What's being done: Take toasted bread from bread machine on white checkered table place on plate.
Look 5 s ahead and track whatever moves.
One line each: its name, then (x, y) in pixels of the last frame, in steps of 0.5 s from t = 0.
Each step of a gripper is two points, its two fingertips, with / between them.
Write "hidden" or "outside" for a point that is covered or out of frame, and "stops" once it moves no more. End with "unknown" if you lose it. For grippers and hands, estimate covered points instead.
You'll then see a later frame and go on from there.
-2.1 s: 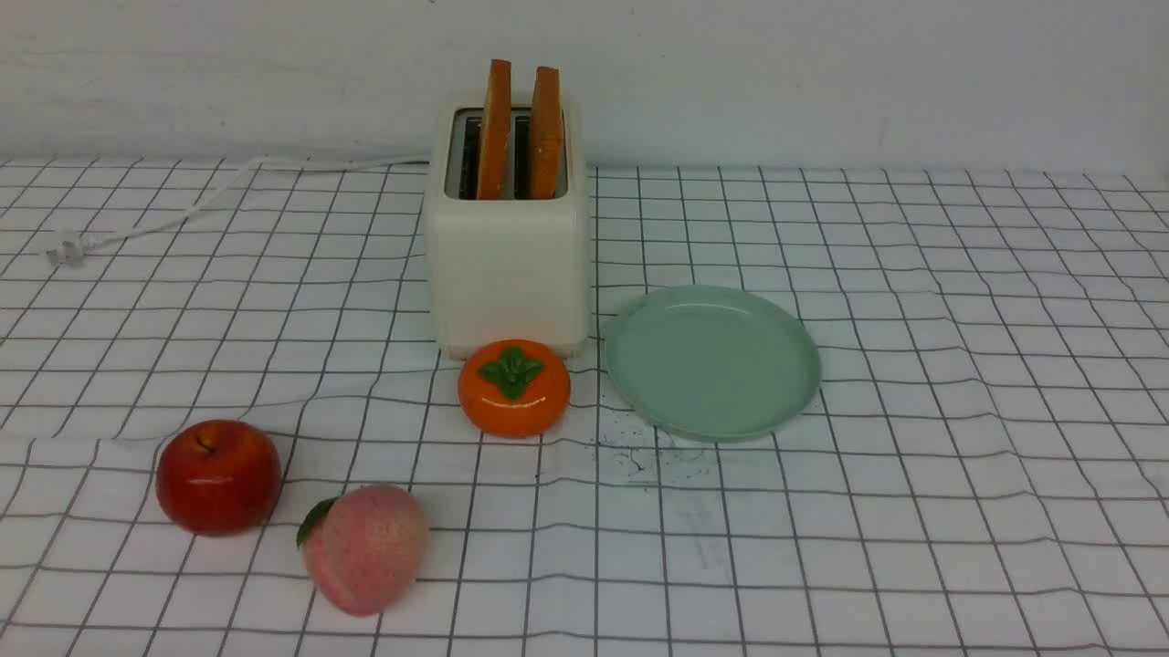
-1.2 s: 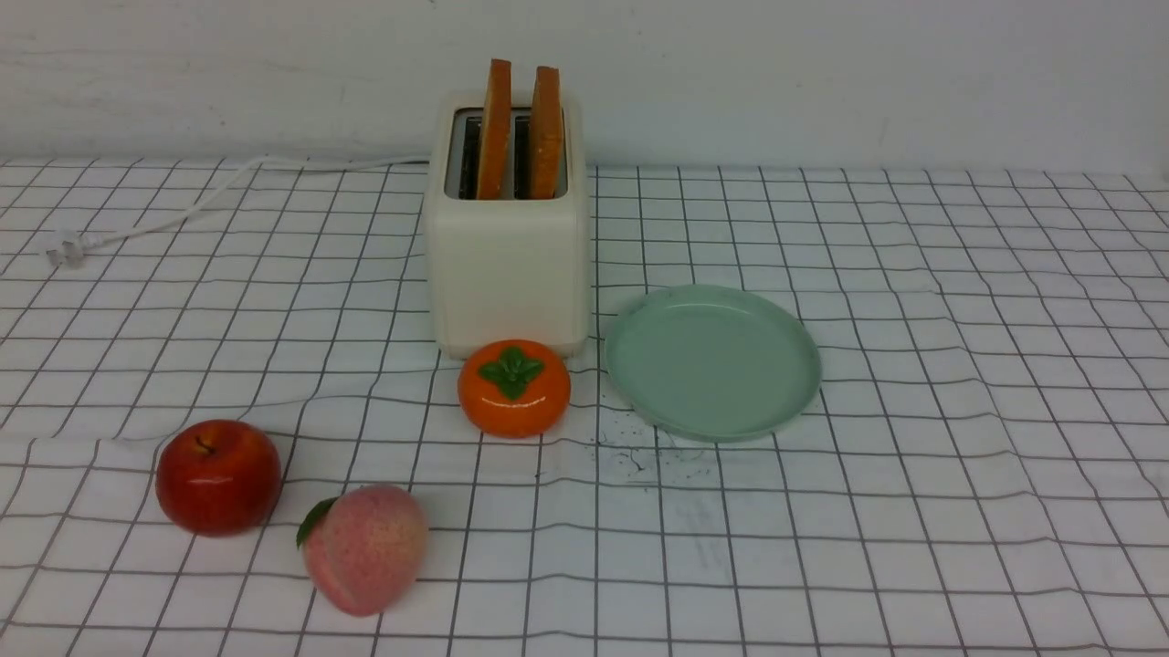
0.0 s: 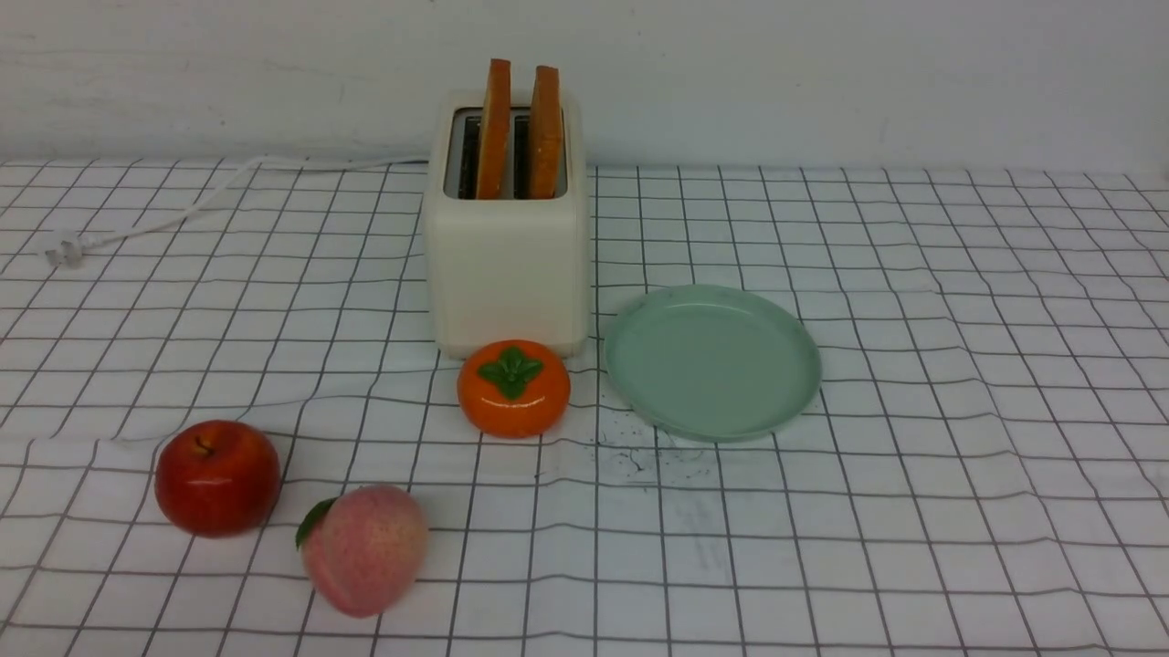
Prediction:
toasted bread slice: (495, 142) (495, 142) (495, 142) (495, 142) (495, 142) (495, 142) (495, 141) (492, 137) (488, 110) (471, 50) (519, 77)
robot's left gripper: outside outside (138, 327)/(138, 327) (444, 170)/(444, 170) (447, 137)/(480, 134) (459, 129)/(510, 130) (475, 127)/(527, 132) (495, 119)/(510, 121) (492, 96)/(507, 98) outside (708, 78)/(726, 90)
robot's right gripper: outside outside outside outside (1135, 566)/(1141, 565) (1131, 567)/(1140, 566) (1129, 566)/(1139, 565) (1115, 360)/(1126, 357) outside outside outside

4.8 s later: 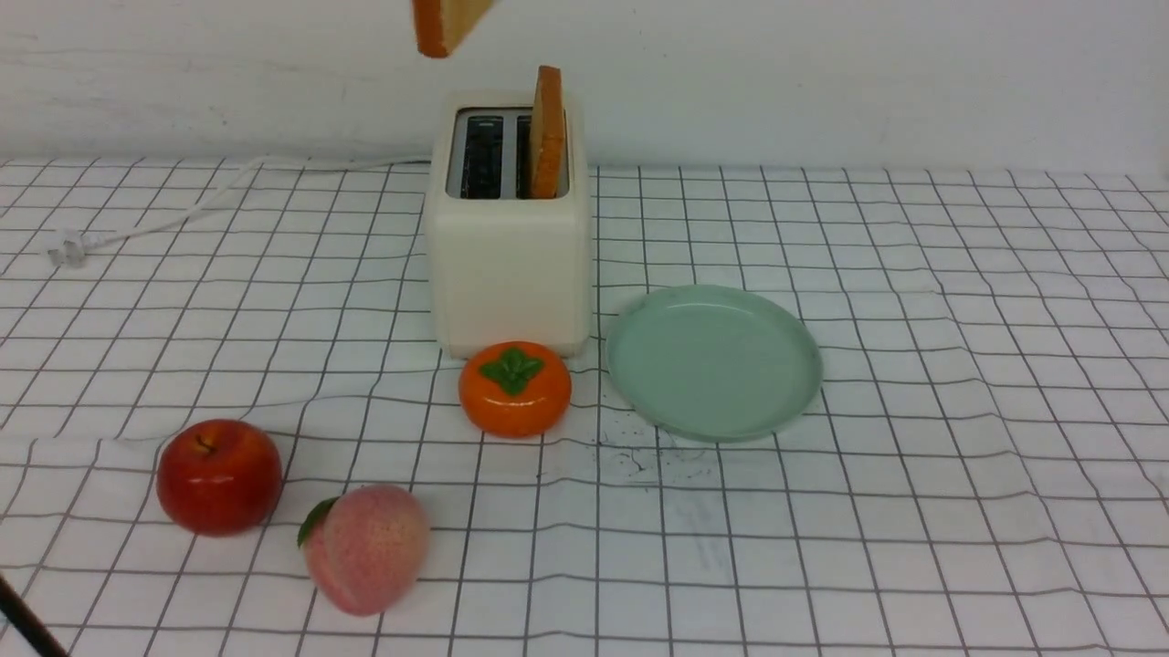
toasted bread slice: (453, 4) (617, 186) (699, 308) (690, 317) (693, 344) (697, 348) (702, 345) (707, 343) (710, 360) (709, 370) (709, 370)
robot's left gripper: outside (732, 238)/(745, 250) (731, 272)/(741, 285) (730, 271)/(740, 286) (694, 287)/(734, 335) (716, 293)/(727, 307) (704, 258)/(712, 270) (701, 300)/(729, 334) (727, 301)/(779, 379) (692, 230)/(738, 280) (526, 54)/(526, 54)

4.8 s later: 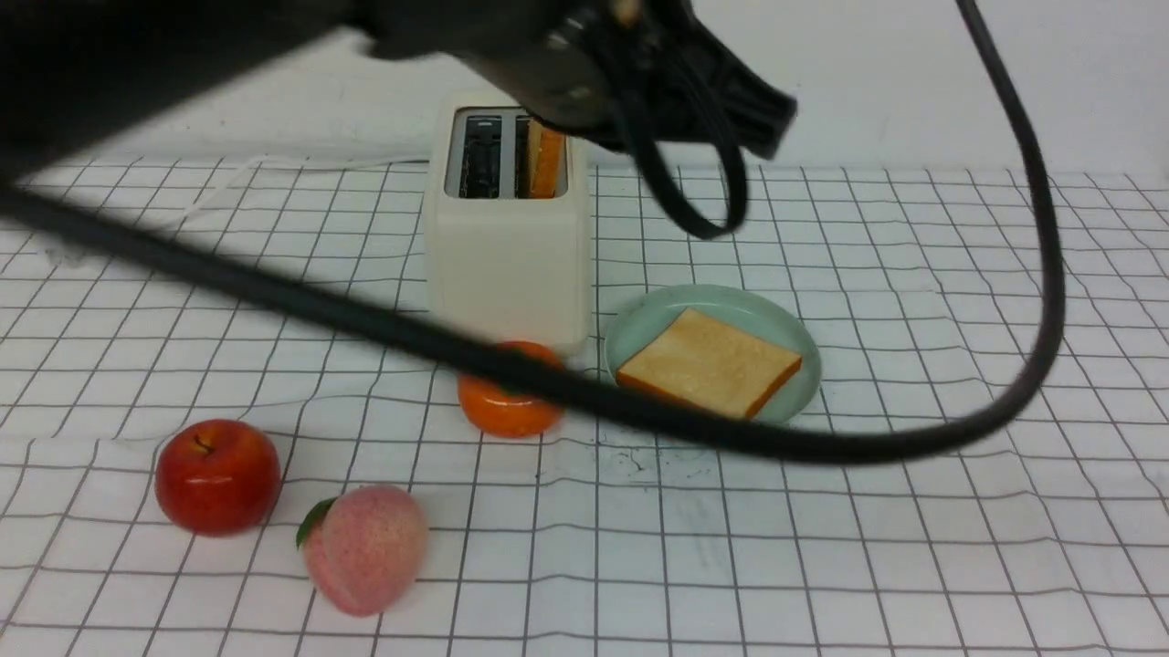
toasted bread slice: (544, 144) (544, 144) (544, 144) (544, 144) (544, 144) (595, 111) (653, 72) (731, 51) (810, 225) (683, 302) (699, 329)
robot's left gripper: (633, 91)/(633, 91) (54, 187)/(54, 187) outside (105, 309)/(105, 309) (107, 296)/(107, 296) (108, 295)/(108, 295) (107, 295)/(108, 295) (101, 346)/(101, 346) (112, 378)/(112, 378) stops
robot's right gripper: outside (971, 386)/(974, 385) (647, 166)/(656, 165) (518, 93)/(592, 96) (514, 137)/(560, 138) (539, 136)/(555, 136) (551, 27)/(569, 29) outside (819, 245)/(834, 248) (716, 258)/(726, 265) (704, 286)/(742, 310)

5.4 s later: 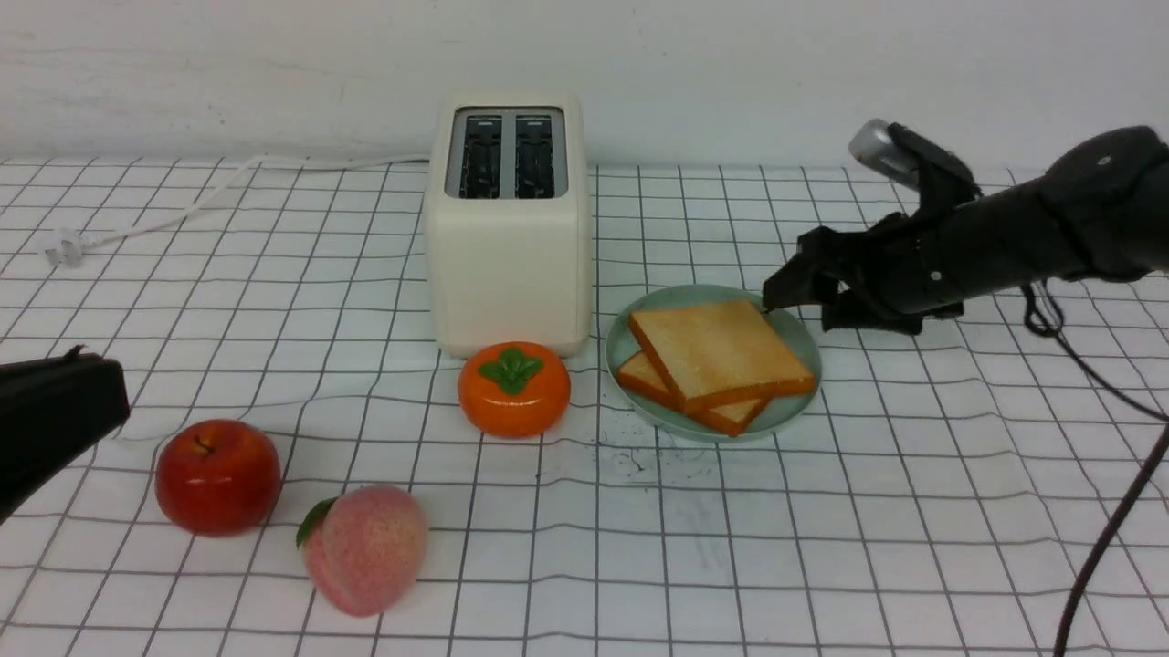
robot's left gripper: (115, 384)/(115, 384) (77, 446)/(77, 446) (108, 617)/(108, 617) (116, 641)/(116, 641) (111, 645)/(112, 645) (110, 644)/(112, 646) (108, 644)/(113, 646) (105, 641)/(111, 645) outside outside outside
robot's right gripper: (760, 295)/(812, 315) (1032, 229)/(1038, 229) outside outside outside outside stops

